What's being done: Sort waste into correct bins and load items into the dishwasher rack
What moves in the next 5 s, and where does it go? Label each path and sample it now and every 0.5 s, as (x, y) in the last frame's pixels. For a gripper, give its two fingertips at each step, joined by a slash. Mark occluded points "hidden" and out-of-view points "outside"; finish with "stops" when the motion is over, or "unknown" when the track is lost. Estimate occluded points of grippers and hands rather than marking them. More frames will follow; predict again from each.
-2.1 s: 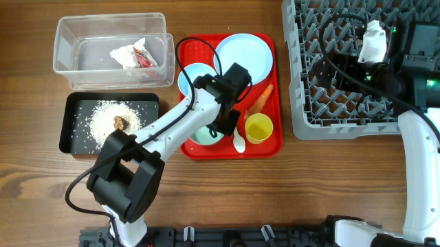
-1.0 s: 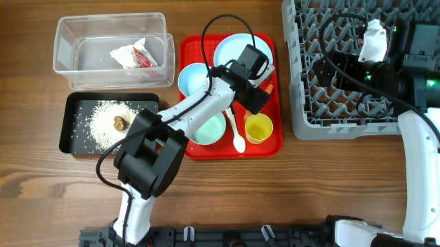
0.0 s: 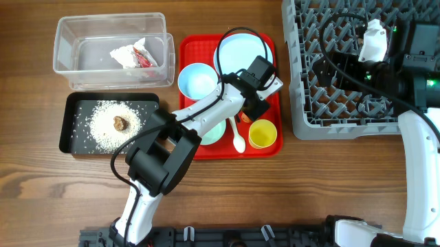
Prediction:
orange carrot: (256, 107) (254, 105) (251, 102) hidden (164, 106) (141, 112) (117, 122) (118, 126) (138, 126) (142, 124) (142, 123)
robot's left gripper: (252, 101)/(261, 111) (247, 104)/(256, 112) (248, 100)/(255, 105) (221, 79)/(230, 84) (164, 97)/(175, 99) (139, 113)/(151, 113) (112, 131)/(122, 127) (118, 132)/(127, 128) (115, 140)/(136, 129) (119, 130)/(141, 119) (191, 85)/(217, 89)

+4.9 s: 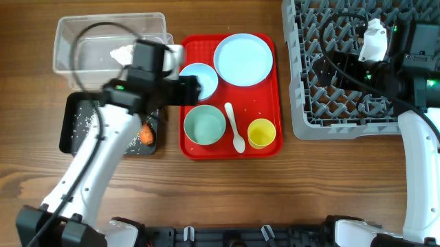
yellow cup: (261, 134) (261, 134) (261, 134) (262, 136) (260, 135) (261, 136) (262, 137) (249, 108) (236, 78) (234, 68) (235, 62)
robot's left gripper: (174, 87)/(200, 88) (236, 107)/(259, 118) (249, 123)/(262, 130) (253, 127)/(253, 127) (241, 125)/(248, 128) (248, 128)/(249, 128) (251, 129)/(251, 129) (239, 109)/(239, 110) (220, 71)/(220, 71) (220, 61)/(220, 61) (220, 53)/(220, 53)
robot's right gripper: (314, 65)/(348, 70) (314, 64)/(348, 70) (314, 65)/(348, 71) (314, 65)/(348, 71) (314, 65)/(348, 71) (314, 65)/(348, 71) (314, 65)/(348, 71) (315, 65)/(349, 71) (306, 51)/(336, 51) (287, 64)/(301, 45) (270, 75)/(277, 54)

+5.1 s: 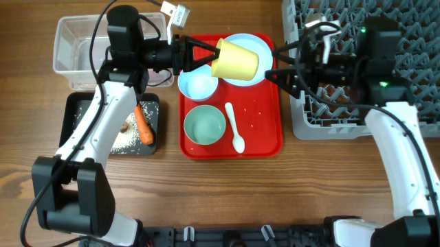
yellow cup: (235, 60) (236, 60) (240, 57) (247, 53) (256, 50) (275, 52) (296, 52) (329, 67) (382, 89) (374, 98) (367, 103)
robot's left gripper: (221, 53)/(221, 53) (223, 54)/(224, 54) (223, 53)/(223, 53) (223, 53)/(225, 57) (223, 53)/(225, 57) (222, 54)/(225, 58) (214, 61)/(225, 62) (231, 75)/(250, 81) (218, 76)/(245, 85) (207, 75)/(238, 84) (206, 75)/(237, 84)
robot's right gripper: (263, 74)/(270, 53) (240, 75)/(244, 57) (240, 73)/(243, 60) (243, 70)/(246, 57) (261, 63)/(265, 54) (269, 64)/(280, 63) (293, 60)/(312, 65) (328, 73)/(351, 80) (376, 86)/(401, 99) (368, 93)/(393, 105) (359, 98)/(382, 109)

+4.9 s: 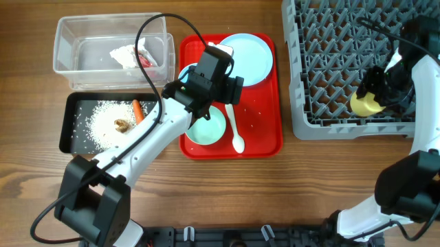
yellow cup: (368, 102) (362, 108) (357, 112) (356, 113) (356, 113) (356, 113) (356, 113) (356, 113) (356, 113) (356, 113) hidden
green bowl: (205, 125) (205, 125) (205, 125) (205, 125) (205, 125) (205, 125) (205, 125) (205, 125) (207, 125) (212, 125) (234, 73)
robot's left gripper: (206, 75)/(237, 84) (206, 76)/(237, 85) (205, 77)/(236, 86) (205, 77)/(236, 86) (189, 87)/(220, 89) (173, 106)/(206, 101) (133, 92)/(164, 75) (115, 90)/(144, 69) stops
robot's right gripper: (359, 98)/(383, 109) (354, 103)/(377, 113) (349, 97)/(381, 112) (337, 57)/(369, 69) (291, 48)/(323, 51) (268, 59)/(298, 59) (228, 95)/(250, 87) (220, 115)/(233, 108) (221, 121)/(232, 114) (227, 116)/(228, 116) (250, 72)/(250, 72)

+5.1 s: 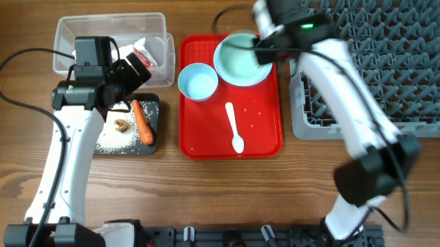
green bowl: (241, 57) hidden hidden (334, 12) (334, 13) (330, 17) (321, 24) (310, 34) stops
robot's right gripper: (268, 46)/(268, 46) outside outside (343, 8)/(343, 8) (345, 7)/(345, 7) (339, 8)/(343, 7) (313, 12)/(328, 5) (295, 17)/(321, 2) (264, 39)/(291, 25) (225, 57)/(256, 52) (209, 71)/(227, 74)

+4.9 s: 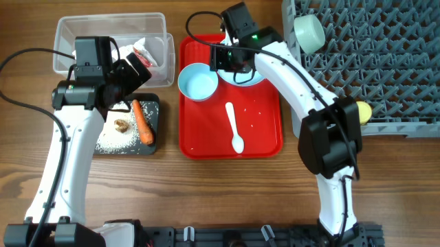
light blue bowl: (198, 82) (198, 82) (199, 82) (202, 82) (264, 54) (326, 26) (376, 5) (375, 10) (374, 14) stops
robot's right gripper: (210, 65)/(228, 67) (216, 83)/(223, 84) (218, 84)/(220, 84) (219, 87)/(219, 87) (269, 24)/(270, 24) outside outside (381, 4)/(381, 4) (388, 2)/(388, 2) (385, 1)/(385, 1) (384, 3)/(384, 3)

